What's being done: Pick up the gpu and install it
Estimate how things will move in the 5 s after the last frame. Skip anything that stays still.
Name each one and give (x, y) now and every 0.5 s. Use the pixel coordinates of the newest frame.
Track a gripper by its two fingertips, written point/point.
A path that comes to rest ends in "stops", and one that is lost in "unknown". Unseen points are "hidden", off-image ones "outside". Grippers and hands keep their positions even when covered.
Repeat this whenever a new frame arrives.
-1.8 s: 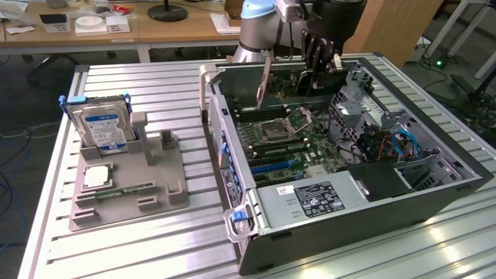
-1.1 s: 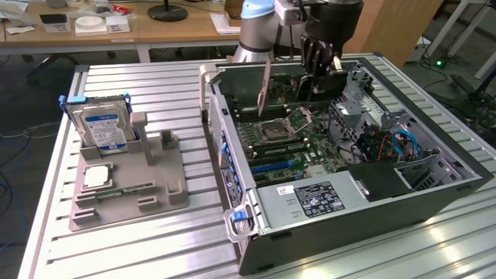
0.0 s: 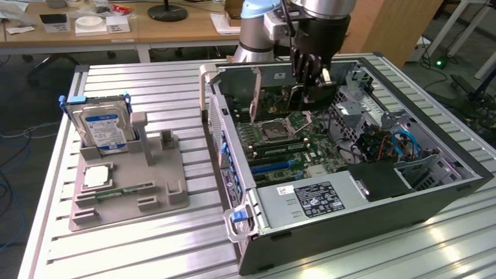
graphics card with metal bracket: (295, 96) (295, 102) (293, 108) (291, 112) (290, 116) (288, 121) (286, 125) (284, 129) (282, 133) (282, 136) (281, 138)
gripper: (300, 104)/(303, 110) (302, 111)/(305, 117) (299, 114)/(303, 121) (298, 119)/(302, 126) (297, 123)/(300, 129) (296, 125)/(299, 132) (291, 128)/(294, 134) (292, 133)/(295, 140) (289, 137)/(292, 144) (288, 139)/(291, 146) (287, 142)/(290, 148)

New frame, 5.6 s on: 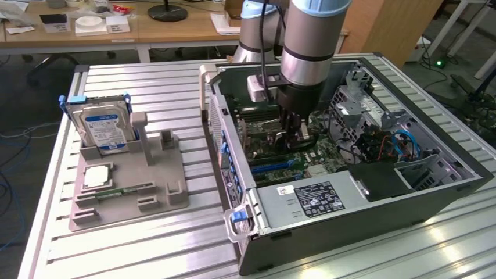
graphics card with metal bracket: (279, 141) (278, 144) (277, 146) (277, 147) (276, 149) (275, 151) (274, 153) (273, 154) stops
gripper: (285, 145)/(288, 152) (285, 148)/(288, 155) (285, 150)/(288, 157) (284, 151)/(287, 158) (283, 154)/(285, 160) (281, 156)/(284, 163) (281, 157)/(283, 164) stops

